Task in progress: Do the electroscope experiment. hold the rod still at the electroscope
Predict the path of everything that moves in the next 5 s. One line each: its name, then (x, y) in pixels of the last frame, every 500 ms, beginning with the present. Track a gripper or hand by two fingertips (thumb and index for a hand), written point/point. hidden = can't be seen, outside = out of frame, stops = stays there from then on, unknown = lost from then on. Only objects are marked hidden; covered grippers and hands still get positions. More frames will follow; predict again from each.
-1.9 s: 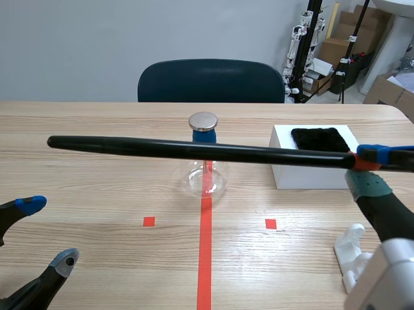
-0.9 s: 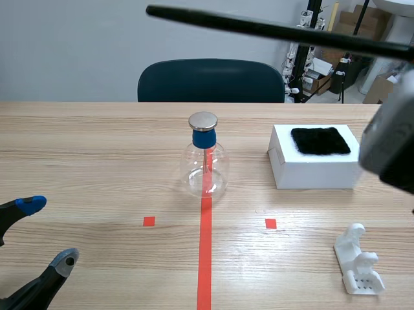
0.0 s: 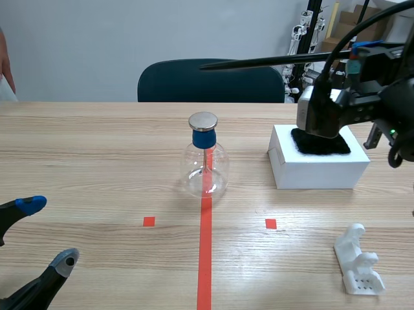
black rod with red tape: (317, 57) (296, 80) (302, 93) stops
human hand: (1, 80)/(14, 92) (34, 72)/(44, 81) (150, 52)/(162, 61) (185, 118)/(208, 117) (184, 129)/(210, 118) (152, 71)/(154, 69) (106, 45)/(96, 47) (42, 67)/(35, 65) outside outside outside
robot's right gripper: (353, 61)/(356, 52) (326, 81)/(326, 73) (331, 93)/(331, 86) stops

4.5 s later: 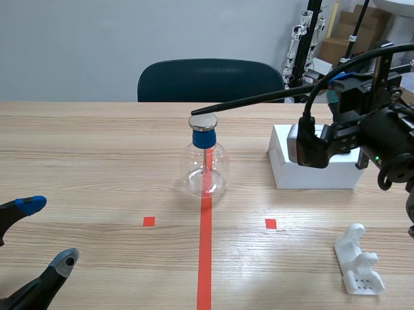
black rod with red tape: (301, 91) (301, 91) (301, 91) (320, 22) (277, 82) (253, 108) (303, 110) (320, 116) (322, 121) stops
robot's right gripper: (332, 91)/(333, 84) (332, 91)/(333, 84) (332, 91)/(333, 83) (367, 29)/(375, 15) (349, 91)/(358, 76) (361, 97)/(376, 78) (412, 101)/outside (411, 123)/outside stops

